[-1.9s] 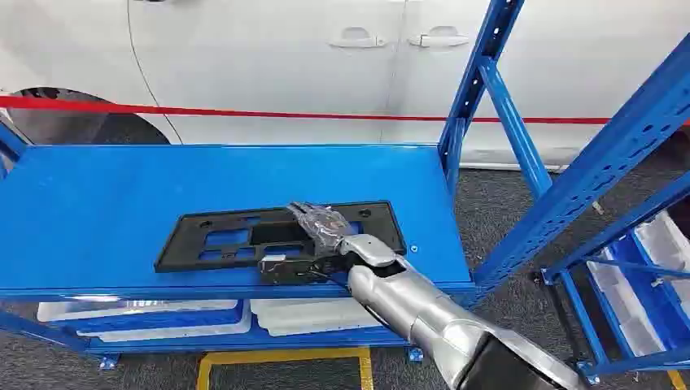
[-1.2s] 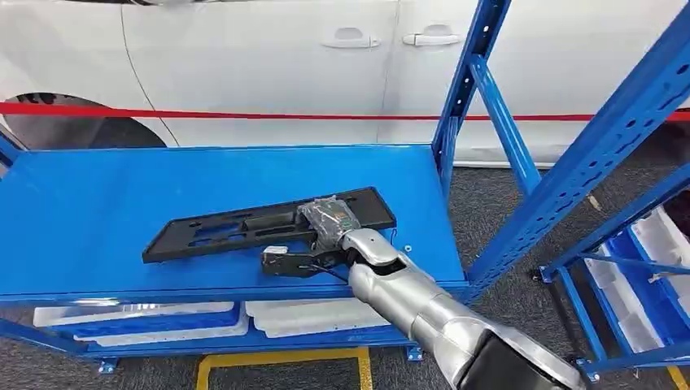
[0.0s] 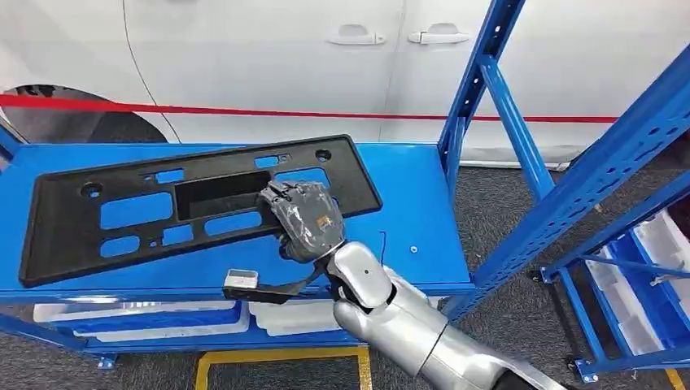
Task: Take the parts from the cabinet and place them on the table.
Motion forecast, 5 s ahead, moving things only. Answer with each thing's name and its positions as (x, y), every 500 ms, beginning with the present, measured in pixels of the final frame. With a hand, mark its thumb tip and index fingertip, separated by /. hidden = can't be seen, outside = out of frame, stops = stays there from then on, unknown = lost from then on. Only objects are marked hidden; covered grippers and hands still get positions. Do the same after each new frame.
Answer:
black plastic license plate holder: (205, 206) (178, 228) (199, 225) (221, 221) (247, 215) (272, 210) (286, 208) (291, 208) (258, 210) (230, 223) (235, 225)
five-fingered robot hand: (279, 223)/(261, 197) (266, 252)/(247, 221) (291, 251)/(274, 222) (315, 250)/(301, 223) (326, 248)/(314, 222) (337, 246)/(327, 220) (349, 247)/(338, 221) (360, 249)/(348, 222) (345, 235)/(327, 209) (316, 233)/(295, 211) (313, 235)/(292, 213)

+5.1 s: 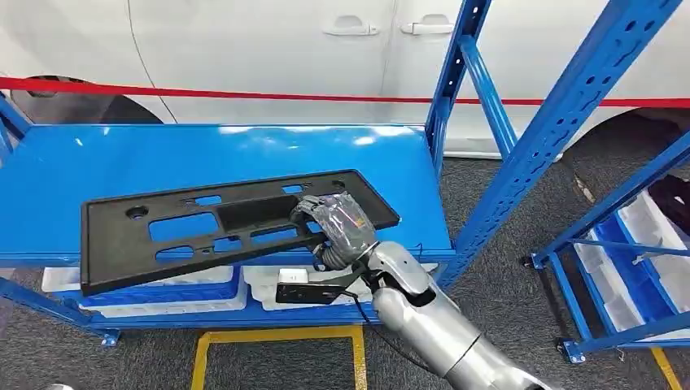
black plastic license plate holder: (237, 225) (237, 220) (221, 223) (179, 235) (138, 247) (133, 246) (137, 242) (150, 234) (174, 221) (184, 213) (168, 208)
five-fingered robot hand: (314, 235)/(292, 213) (317, 236)/(297, 213) (306, 240)/(286, 215) (274, 247)/(250, 222) (241, 255)/(215, 229) (238, 255)/(211, 229) (242, 254)/(215, 227) (252, 250)/(227, 222) (269, 240)/(249, 214) (279, 235)/(261, 207) (269, 232)/(251, 204)

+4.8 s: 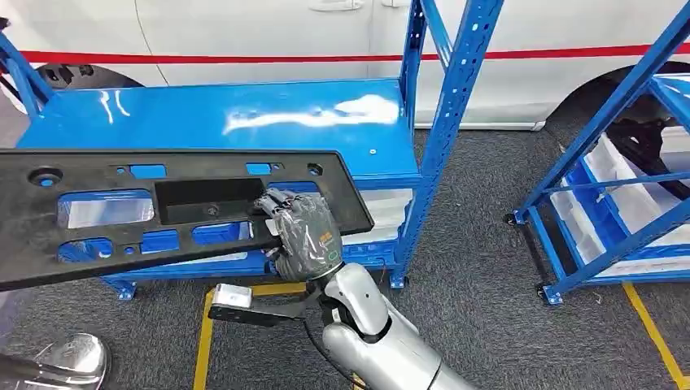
black plastic license plate holder: (170, 211) (164, 204) (163, 198) (169, 195) (174, 192) (177, 188) (174, 182) (166, 176) stops
five-fingered robot hand: (271, 234)/(253, 206) (267, 230)/(249, 202) (265, 228)/(247, 201) (270, 227)/(252, 201) (277, 225)/(261, 197) (285, 220)/(268, 191) (285, 215)/(267, 185) (277, 209)/(259, 180) (275, 210)/(255, 184) stops

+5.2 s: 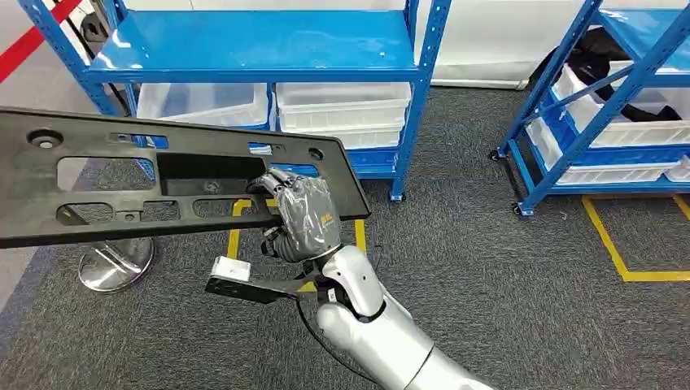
black plastic license plate holder: (167, 176) (166, 177) (164, 177) (172, 178) (180, 180) (189, 181) (196, 181) (206, 188) (204, 185) (209, 184) (220, 182)
five-fingered robot hand: (270, 211)/(249, 186) (268, 211)/(248, 186) (266, 210)/(246, 184) (273, 213)/(252, 187) (279, 215)/(259, 190) (287, 216)/(267, 192) (298, 215)/(278, 191) (306, 218)/(286, 194) (307, 217)/(287, 192) (310, 216)/(290, 192) (318, 216)/(298, 192)

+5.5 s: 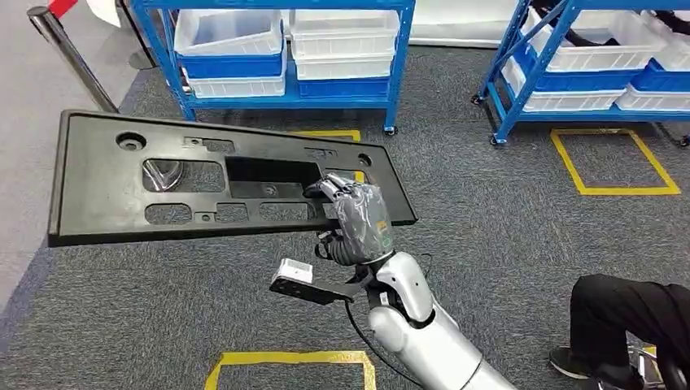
black plastic license plate holder: (231, 181) (239, 176) (257, 170) (264, 170) (273, 170) (295, 169) (325, 165) (345, 164) (364, 164) (367, 176) (369, 189)
five-fingered robot hand: (326, 215)/(305, 192) (330, 215)/(310, 192) (341, 213)/(322, 190) (347, 213)/(329, 189) (354, 214)/(337, 189) (370, 215)/(354, 190) (394, 216)/(379, 190) (410, 221)/(396, 195) (427, 226)/(414, 199) (433, 244)/(420, 215) (440, 262)/(426, 232)
human hand on the left: outside outside outside outside outside outside (670, 112)/(659, 125) (620, 92)/(609, 104) (569, 72)/(560, 83) (522, 59)/(513, 70) (475, 46)/(467, 57)
human hand on the right: outside outside outside outside outside outside (659, 351)/(667, 361) (626, 319)/(634, 329) (594, 288)/(601, 296) (563, 264)/(570, 271) (533, 240)/(540, 247)

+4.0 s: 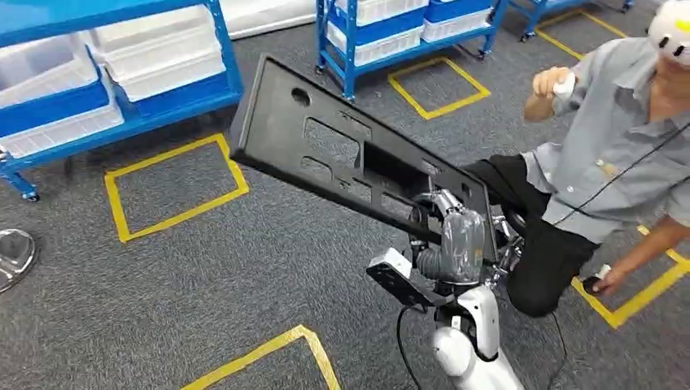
black plastic license plate holder: (364, 164) (367, 176) (369, 189) (373, 192) (378, 196) (387, 202) (397, 204) (404, 202) (408, 203) (410, 205) (415, 205)
five-fingered robot hand: (427, 226)/(414, 199) (433, 244)/(420, 215) (440, 262)/(426, 232) (444, 266)/(429, 236) (449, 271)/(434, 241) (457, 278)/(443, 247) (465, 282)/(452, 250) (472, 281)/(460, 249) (474, 282)/(463, 251) stops
human hand on the left: (569, 72)/(560, 83) (522, 59)/(513, 70) (475, 46)/(467, 57) (416, 38)/(404, 48) (366, 31)/(352, 42) (323, 32)/(309, 42) (272, 37)/(258, 46) (228, 44)/(213, 53) (193, 48)/(178, 59) (146, 62)/(129, 72) (95, 81)/(75, 91)
human hand on the right: (594, 288)/(601, 296) (563, 264)/(570, 271) (533, 240)/(540, 247) (500, 217)/(508, 223) (471, 197)/(479, 203) (444, 180)/(451, 187) (412, 172)/(420, 177) (383, 178)/(391, 181) (360, 181)/(368, 183) outside outside

